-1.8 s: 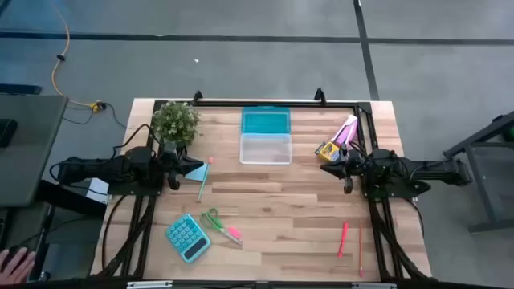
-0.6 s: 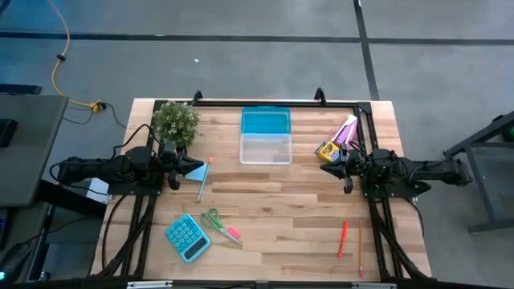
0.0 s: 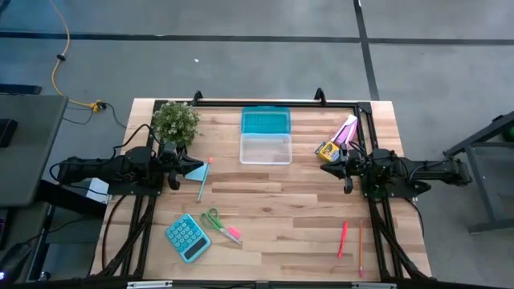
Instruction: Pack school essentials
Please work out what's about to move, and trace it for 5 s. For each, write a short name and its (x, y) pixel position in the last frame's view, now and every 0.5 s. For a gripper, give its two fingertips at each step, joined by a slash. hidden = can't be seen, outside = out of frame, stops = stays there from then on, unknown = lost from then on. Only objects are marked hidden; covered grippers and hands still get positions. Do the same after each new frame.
robot's left gripper: (204, 165)/(204, 165) (204, 165)/(204, 165) (204, 165)/(204, 165) (204, 164)/(204, 164) (196, 144)/(196, 144) (215, 138)/(215, 138) (222, 137)/(222, 137) (220, 145)/(221, 150) (219, 141)/(222, 152) (202, 171)/(210, 178) (196, 187)/(205, 194)

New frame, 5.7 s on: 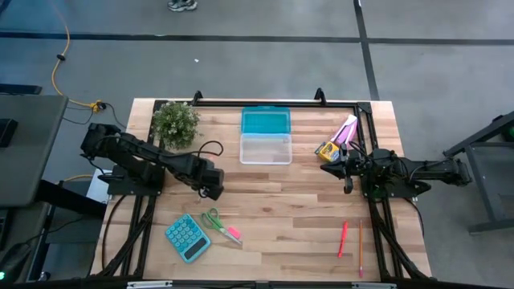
green-handled scissors: (218, 226) (218, 226) (218, 226) (218, 226) (218, 226) (223, 226) (226, 226) (230, 219) (245, 202) (266, 175) (273, 153)
pink eraser: (234, 233) (234, 233) (234, 233) (234, 233) (234, 233) (239, 228) (242, 225) stops
robot's left gripper: (199, 186)/(208, 191) (213, 198)/(217, 205) (215, 201)/(215, 209) (216, 207)/(214, 215) (216, 206)/(214, 214) (217, 208)/(216, 212) (216, 210)/(216, 211) (218, 208)/(218, 208) (230, 195)/(230, 195) (261, 173)/(261, 173) (272, 152)/(272, 152)

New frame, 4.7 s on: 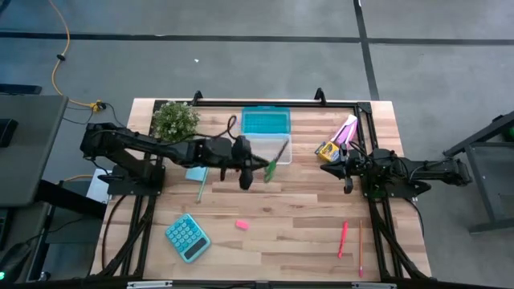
green-handled scissors: (275, 162) (271, 146) (265, 148) (272, 143) (272, 140) (268, 144) (267, 147) stops
robot's left gripper: (268, 163)/(268, 163) (272, 149)/(272, 149) (268, 153)/(268, 153) (269, 153)/(269, 153) (260, 134)/(261, 134) (252, 144)/(252, 145) (250, 144)/(250, 144) stops

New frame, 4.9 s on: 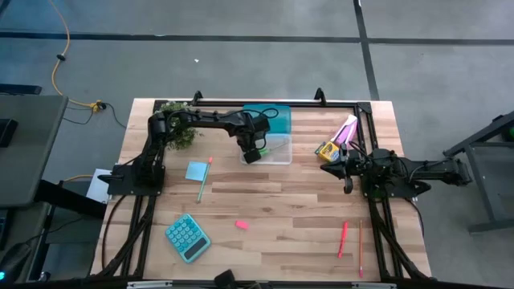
robot's left gripper: (247, 146)/(248, 148) (250, 141)/(252, 146) (256, 123)/(260, 129) (240, 110)/(242, 117) (216, 128)/(216, 135) (209, 129)/(208, 136) (202, 144)/(202, 144) (199, 150)/(199, 150) (200, 156)/(200, 156) stops
robot's right gripper: (319, 168)/(319, 168) (319, 168)/(319, 168) (319, 168)/(319, 168) (319, 168)/(319, 168) (319, 168)/(319, 168) (319, 167)/(319, 167) (320, 167)/(320, 167) (320, 167)/(320, 167) (320, 164)/(320, 164) (336, 132)/(336, 132) (330, 108)/(330, 108)

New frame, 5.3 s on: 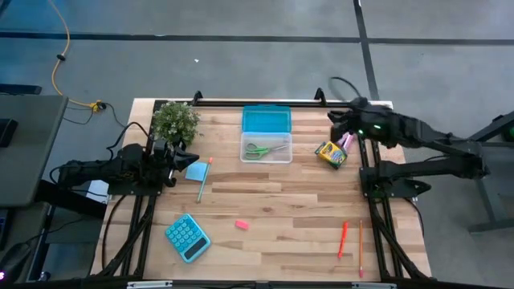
yellow crayon box: (331, 155) (331, 155) (331, 155) (331, 155) (330, 156) (329, 157) (329, 158) (328, 159) (327, 163) stops
robot's right gripper: (327, 115)/(329, 113) (329, 129)/(339, 124) (335, 149)/(339, 148) (337, 144)/(337, 144) (334, 146)/(334, 146) (324, 148)/(324, 148) (327, 143)/(327, 143) (327, 148)/(327, 148) (320, 156)/(320, 156) (314, 153)/(314, 153) (315, 160)/(315, 160)

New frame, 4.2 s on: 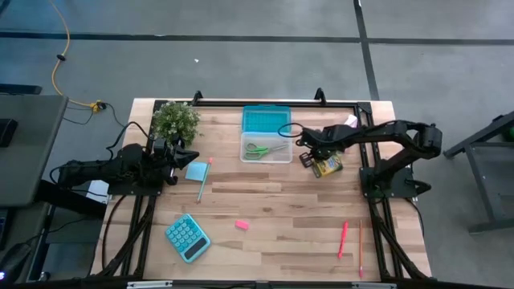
robot's left gripper: (199, 155)/(199, 155) (199, 155)/(199, 155) (199, 155)/(199, 155) (198, 148)/(198, 148) (225, 146)/(225, 146) (248, 145)/(248, 145) (246, 143)/(246, 143) (246, 143)/(246, 143) (246, 142)/(246, 142) (271, 155)/(271, 155) (305, 175)/(305, 175)
robot's right gripper: (316, 158)/(316, 158) (314, 156)/(314, 156) (317, 165)/(317, 165) (316, 160)/(316, 160) (335, 152)/(335, 152) (312, 148)/(312, 148) (329, 153)/(329, 153) (347, 174)/(347, 174) (327, 176)/(327, 176) (337, 162)/(337, 162) (340, 156)/(340, 156)

